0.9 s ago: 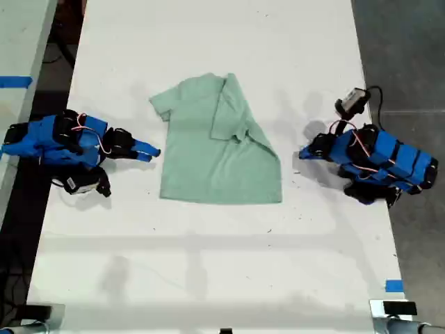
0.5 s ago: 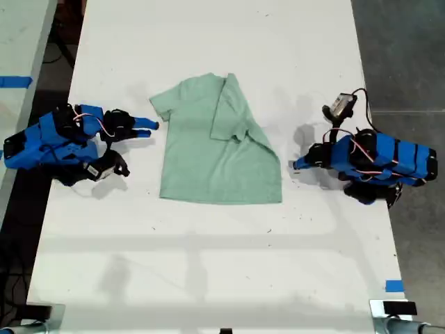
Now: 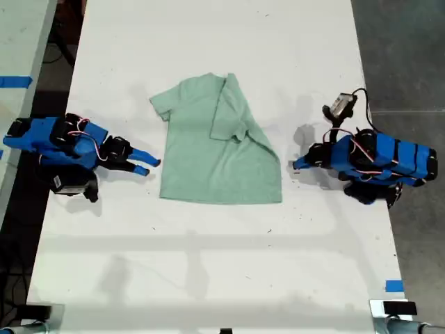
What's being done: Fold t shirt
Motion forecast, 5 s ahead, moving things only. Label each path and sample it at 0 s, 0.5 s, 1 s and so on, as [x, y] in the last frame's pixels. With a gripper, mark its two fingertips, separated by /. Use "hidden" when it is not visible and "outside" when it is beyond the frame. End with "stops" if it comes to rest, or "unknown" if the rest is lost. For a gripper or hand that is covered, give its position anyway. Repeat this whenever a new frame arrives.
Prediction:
left gripper: [160, 162]/[148, 173] [154, 147]/[151, 151] [158, 121]/[145, 125] [168, 106]/[146, 107] [189, 112]/[166, 111] [209, 118]/[187, 116] [208, 127]/[190, 126] [176, 141]/[167, 143] [157, 152]/[151, 157] stops

